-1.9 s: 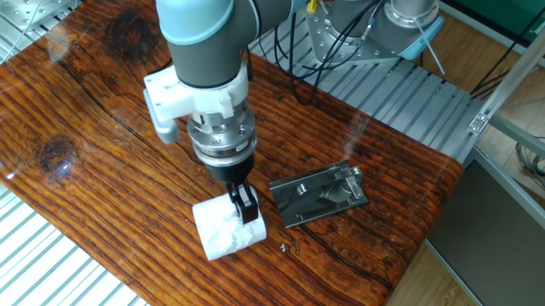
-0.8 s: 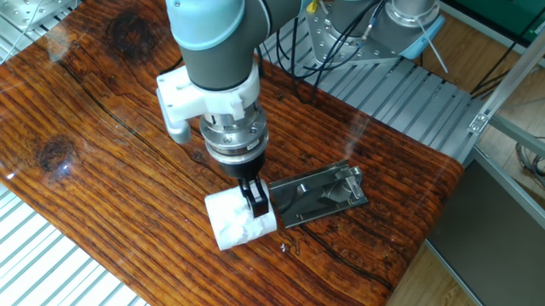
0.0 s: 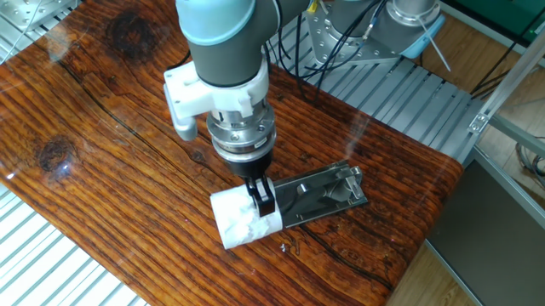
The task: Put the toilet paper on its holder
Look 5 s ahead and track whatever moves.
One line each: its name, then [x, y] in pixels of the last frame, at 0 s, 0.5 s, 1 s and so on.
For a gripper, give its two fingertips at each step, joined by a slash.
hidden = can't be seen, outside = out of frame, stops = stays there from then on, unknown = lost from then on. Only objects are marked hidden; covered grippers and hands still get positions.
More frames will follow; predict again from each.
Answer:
white toilet paper roll: [246, 212] [247, 212] [252, 211] [259, 208] [265, 205] [270, 204] [273, 202] stops
gripper: [259, 197]/[259, 196] [259, 197]/[259, 196] [265, 195]/[265, 195] [270, 192]/[270, 191] [277, 189]/[277, 189] [283, 187]/[282, 187] [285, 185]/[285, 185] [286, 184]/[286, 184] stops

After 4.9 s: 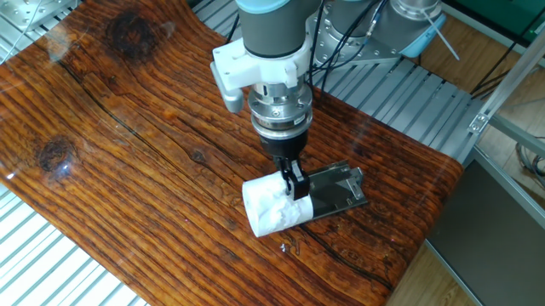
white toilet paper roll: [277, 202] [276, 206] [275, 209] [274, 210] [275, 208] [275, 204] [279, 201] [285, 198] [295, 195] [303, 192] [307, 190]
gripper: [290, 185]/[290, 184] [289, 188]/[289, 187] [287, 191]/[287, 191] [286, 191]/[286, 191] [287, 189]/[287, 188] [287, 185]/[287, 184] [287, 180]/[287, 179] [295, 179]/[294, 179] [305, 177]/[305, 177] [314, 173]/[314, 173] [318, 171]/[318, 171]

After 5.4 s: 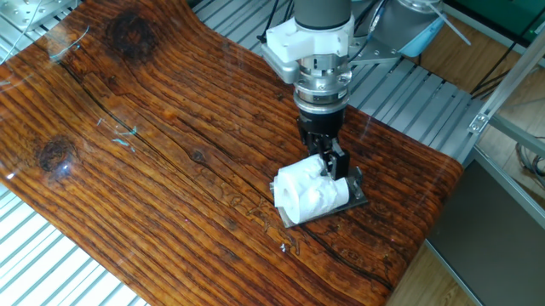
white toilet paper roll: [311, 189] [316, 185] [321, 183] [326, 186] stops
gripper: [323, 170]/[323, 170] [327, 165]/[327, 165] [332, 166]/[330, 163] [336, 168]/[330, 160] [344, 171]/[328, 154] [348, 170]/[324, 150] [340, 163]/[319, 147] [319, 151]/[300, 138] [280, 128]/[279, 128] [255, 119]/[255, 119] [245, 124]/[245, 124]

